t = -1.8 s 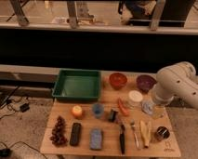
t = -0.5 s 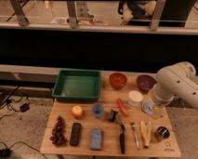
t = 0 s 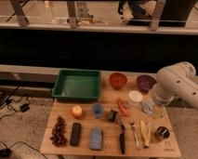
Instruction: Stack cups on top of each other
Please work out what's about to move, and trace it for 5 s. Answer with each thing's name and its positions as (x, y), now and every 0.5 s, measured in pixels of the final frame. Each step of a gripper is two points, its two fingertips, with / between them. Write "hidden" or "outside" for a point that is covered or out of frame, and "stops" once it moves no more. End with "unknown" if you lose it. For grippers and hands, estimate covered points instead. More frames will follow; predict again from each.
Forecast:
robot's right gripper: (155, 117)/(149, 94) (155, 117)/(149, 94) (155, 117)/(149, 94) (155, 117)/(149, 94) (155, 117)/(149, 94) (155, 117)/(149, 94) (155, 117)/(149, 94) (155, 117)/(150, 94) (159, 118)/(154, 95) (162, 123)/(158, 99) (163, 130)/(158, 104)

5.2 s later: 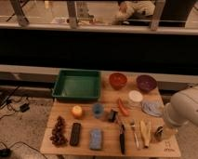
robot's right gripper: (165, 135)/(159, 108) (167, 145)/(161, 117) (167, 147)/(160, 119) (167, 149)/(160, 121) (170, 154)/(163, 126) (169, 152)/(163, 125) (169, 153)/(165, 127) (170, 154)/(166, 129) (168, 155)/(164, 130) (167, 156)/(162, 131) (167, 157)/(162, 136)

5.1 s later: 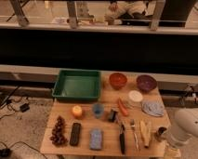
shiny metal cup: (162, 134) (162, 141) (164, 142) (168, 145) (166, 145) (155, 143) (141, 140) (131, 129) (131, 130) (131, 130) (123, 123)
robot's right gripper: (166, 157)/(162, 138) (163, 149)/(162, 144) (166, 147)/(165, 144) (175, 150)/(174, 147) (175, 152)/(173, 149) (164, 148)/(163, 145) (146, 146)/(145, 143) (136, 134)/(135, 131) (137, 134)/(136, 132) (136, 134)/(135, 131) (127, 126)/(126, 124)

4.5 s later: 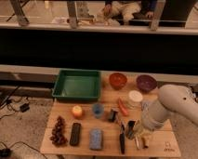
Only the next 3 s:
shiny metal cup: (131, 130) (123, 123) (114, 117) (106, 113) (100, 109) (98, 107) (97, 106)
robot's right gripper: (136, 134)/(135, 131) (127, 126)/(126, 124) (118, 121)/(117, 119) (108, 117)/(107, 115) (102, 111)/(101, 109) (101, 109)/(100, 107) (100, 108)/(99, 106)

